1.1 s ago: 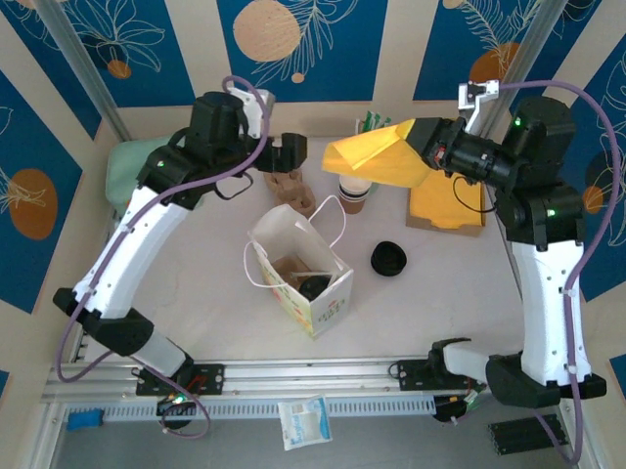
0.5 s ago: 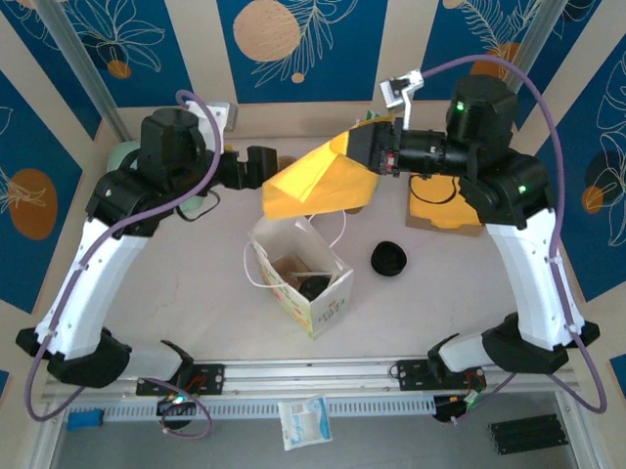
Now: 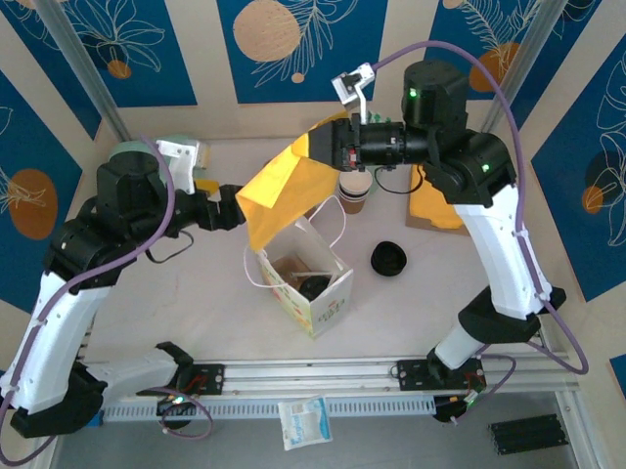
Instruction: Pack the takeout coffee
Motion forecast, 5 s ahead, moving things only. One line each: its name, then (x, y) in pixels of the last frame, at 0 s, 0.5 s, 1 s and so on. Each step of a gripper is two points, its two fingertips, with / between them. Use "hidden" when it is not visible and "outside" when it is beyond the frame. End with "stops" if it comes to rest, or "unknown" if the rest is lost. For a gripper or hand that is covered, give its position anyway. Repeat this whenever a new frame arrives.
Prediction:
yellow napkin: (287, 189) (273, 197) (278, 202) (283, 206) (287, 211) (291, 217) (293, 243) (297, 259) (296, 260) (291, 257) (291, 256)
robot's left gripper: (219, 184)/(254, 190) (228, 200)/(260, 205) (234, 206)/(265, 210) (241, 213)/(272, 218) (254, 219)/(284, 225) (274, 234)/(303, 244) (271, 241)/(300, 251) (257, 234)/(288, 243) (247, 229)/(280, 235) (253, 230)/(287, 236) (252, 215)/(288, 221)
robot's right gripper: (294, 148)/(294, 148) (276, 160)/(276, 160) (270, 180)/(271, 181) (280, 178)/(280, 178) (282, 180)/(282, 180) (283, 189)/(283, 189) (291, 217)/(291, 217) (290, 235)/(292, 234) (291, 234)/(301, 230) (313, 213)/(326, 209) (315, 221)/(330, 217)

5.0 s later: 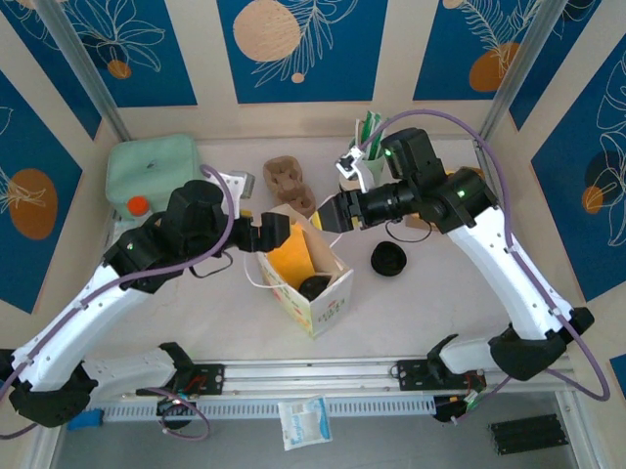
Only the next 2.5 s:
robot's left gripper: (252, 215)/(287, 221) (204, 184)/(245, 184) (168, 190)/(209, 186) (169, 224)/(207, 223) (177, 233)/(212, 233) (185, 223)/(218, 224)
robot's right gripper: (315, 221)/(331, 217) (341, 208)/(368, 206) (403, 181)/(438, 192) (418, 209)/(452, 219) (408, 223)/(441, 228) (405, 219)/(437, 221)

